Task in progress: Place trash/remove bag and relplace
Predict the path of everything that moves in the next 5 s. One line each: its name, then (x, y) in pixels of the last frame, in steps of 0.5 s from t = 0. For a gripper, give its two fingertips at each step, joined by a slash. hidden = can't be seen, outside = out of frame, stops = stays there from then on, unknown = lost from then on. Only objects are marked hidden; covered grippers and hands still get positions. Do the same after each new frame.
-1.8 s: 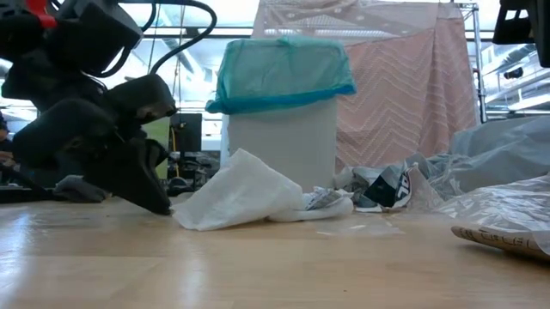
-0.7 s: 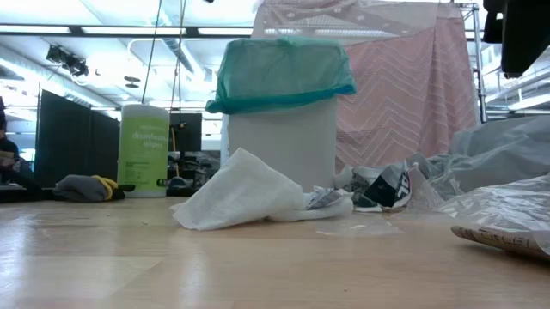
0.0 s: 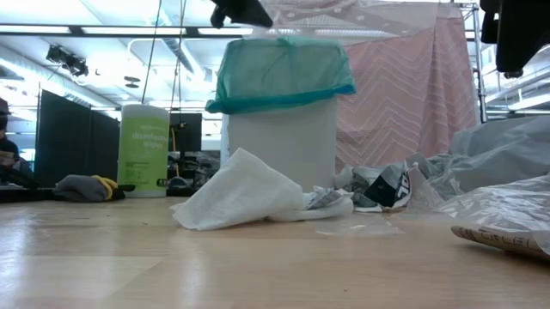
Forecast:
white paper towel: (238, 194) (238, 194) (238, 194) (238, 194) (238, 194) (241, 195) (257, 196) (284, 198) stops
folded white wipe: (299, 210) (299, 210) (299, 210) (299, 210) (299, 210) (301, 210) (312, 211) (329, 211) stops
printed paper scrap: (311, 200) (311, 200) (311, 200) (311, 200) (311, 200) (313, 200) (325, 200) (345, 199) stops
robot's left gripper: (270, 24)/(271, 23) (274, 24)/(279, 20) outside (223, 85)/(222, 71) (206, 135)/(207, 127) (213, 180)/(215, 177) (218, 216)/(220, 213) (233, 191)/(233, 191) (254, 128)/(254, 126) (209, 181)/(197, 185) (211, 196)/(195, 206)
robot's right gripper: (510, 69)/(510, 69) (507, 62)/(507, 62) (508, 61)/(508, 62) (511, 61)/(510, 61) (530, 58)/(530, 58) (534, 56)/(534, 56) (540, 50)/(540, 51) (538, 52)/(538, 52) (523, 54)/(523, 55) (533, 44)/(527, 55) (538, 41)/(531, 54)

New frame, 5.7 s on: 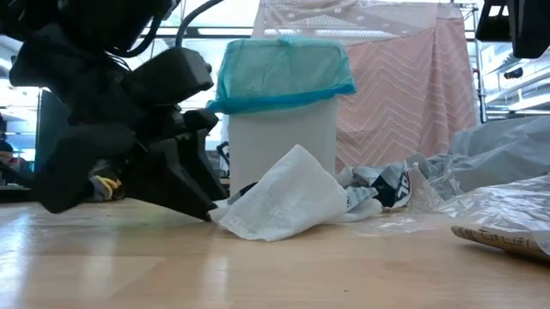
white paper towel: (284, 198) (306, 197) (320, 198) (320, 199) (320, 199) (320, 199) (320, 199) (320, 199) (319, 199) (316, 196) (311, 156)
black and white wrapper: (242, 202) (268, 151) (286, 57) hidden hidden hidden hidden hidden hidden hidden hidden
folded white wipe: (329, 211) (342, 213) (347, 214) (347, 214) (347, 214) (347, 214) (347, 214) (347, 214) (345, 214) (340, 215) (336, 215)
printed paper scrap: (345, 199) (366, 200) (377, 199) (377, 199) (377, 199) (377, 199) (377, 199) (377, 199) (377, 199) (375, 200) (371, 200)
robot's left gripper: (227, 209)/(217, 222) (233, 205)/(233, 205) (262, 88)/(262, 88) outside (265, 3)/(266, 3) (269, 30)/(274, 27) (259, 4)/outside (240, 37)/(240, 13) (270, 142)/(272, 126) (272, 232)/(277, 237) (285, 167)/(285, 167)
robot's right gripper: (536, 42)/(531, 54) (531, 44)/(527, 54) (485, 58)/(483, 65) (453, 62)/(453, 67) (451, 60)/(451, 65) (447, 55)/(448, 60) (454, 52)/(454, 57) (472, 45)/(471, 51) (476, 44)/(475, 50) (497, 37)/(495, 44) (499, 37)/(497, 43)

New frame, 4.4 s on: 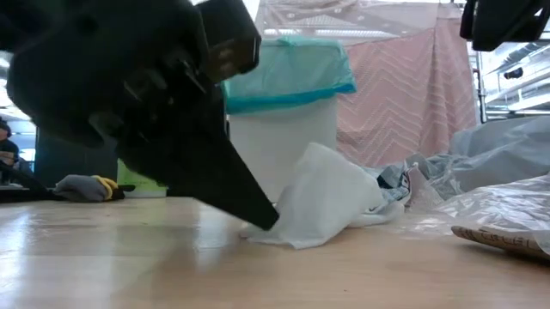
white paper towel: (317, 197) (312, 192) (305, 10) hidden (278, 26) hidden hidden hidden hidden hidden hidden
printed paper scrap: (376, 200) (371, 200) (371, 200) (371, 200) (371, 200) (371, 200) (371, 200) (371, 200) (371, 200) (370, 200) (361, 198)
robot's left gripper: (272, 222)/(277, 226) (271, 215)/(272, 215) outside outside (265, 29)/(266, 29) (270, 28)/(275, 23) outside (268, 59)/(268, 47) (284, 160)/(285, 160) (289, 202)/(291, 207) (290, 230)/(290, 230)
robot's right gripper: (490, 39)/(488, 46) (499, 37)/(498, 43) (480, 42)/(479, 47) (474, 43)/(473, 48) (466, 42)/(465, 47) (461, 35)/(461, 41) (461, 34)/(460, 41) (461, 33)/(460, 39) (460, 31)/(460, 37) (468, 28)/(467, 35) (481, 21)/(480, 28)

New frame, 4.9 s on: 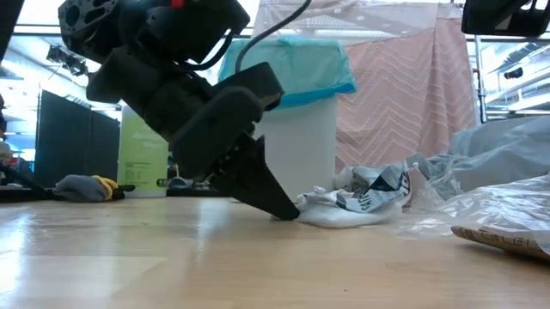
folded white wipe: (345, 215) (299, 182) (269, 87) hidden (280, 19) hidden hidden hidden hidden hidden hidden
printed paper scrap: (368, 200) (318, 188) (314, 202) stops
robot's left gripper: (290, 229)/(290, 230) (259, 171)/(259, 171) (250, 19)/(250, 19) outside (270, 16)/(270, 16) (269, 28)/(274, 25) outside (259, 64)/(263, 56) (281, 140)/(287, 134) (291, 198)/(298, 195) (295, 221)/(302, 218)
robot's right gripper: (481, 21)/(480, 27) (474, 24)/(474, 30) (459, 30)/(459, 35) (441, 36)/(440, 41) (437, 37)/(437, 42) (438, 38)/(437, 42) (438, 39)/(438, 43) (423, 42)/(423, 47) (400, 50)/(400, 54) stops

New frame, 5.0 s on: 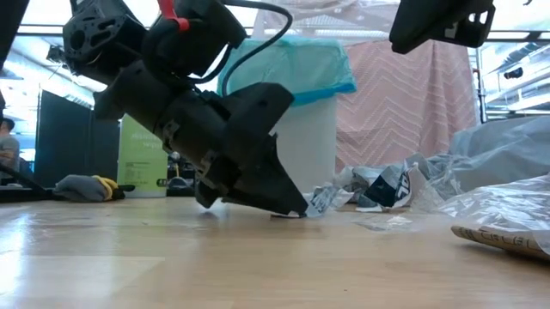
printed paper scrap: (311, 203) (315, 202) (319, 205) (319, 205) (320, 206) (324, 208) (317, 172) (286, 76) (254, 14) (242, 13) hidden
robot's left gripper: (295, 221)/(303, 218) (299, 201)/(299, 200) (312, 169)/(313, 169) (317, 169)/(322, 165) (316, 206)/(324, 207) (317, 231)/(322, 232) (325, 182)/(325, 182) (289, 76)/(290, 76) outside (255, 24)/(255, 24) (268, 34)/(270, 31)
robot's right gripper: (398, 47)/(399, 51) (398, 47)/(399, 51) (395, 45)/(395, 49) (393, 43)/(394, 47) (395, 42)/(395, 46) (395, 43)/(395, 47) (387, 50)/(388, 54) (386, 52)/(386, 55) (385, 53)/(385, 56) (379, 57)/(379, 61) (352, 13)/(353, 18)

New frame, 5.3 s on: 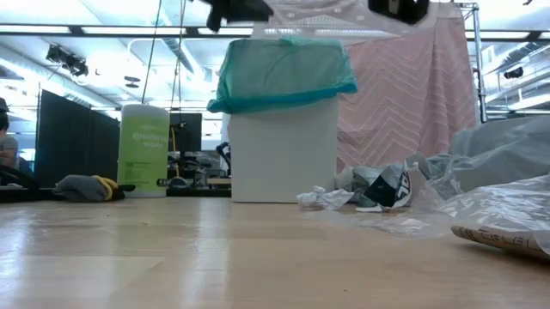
crumpled white paper: (325, 198) (325, 198) (325, 198) (325, 198) (325, 198) (325, 198) (325, 198) (327, 200) (355, 154) (382, 106) hidden
robot's left gripper: (268, 17)/(273, 11) outside outside (382, 49)/(390, 36) (359, 140)/(370, 134) (329, 160)/(337, 159) (323, 180)/(329, 180) (325, 198)/(332, 199) (342, 194)/(344, 193) outside outside

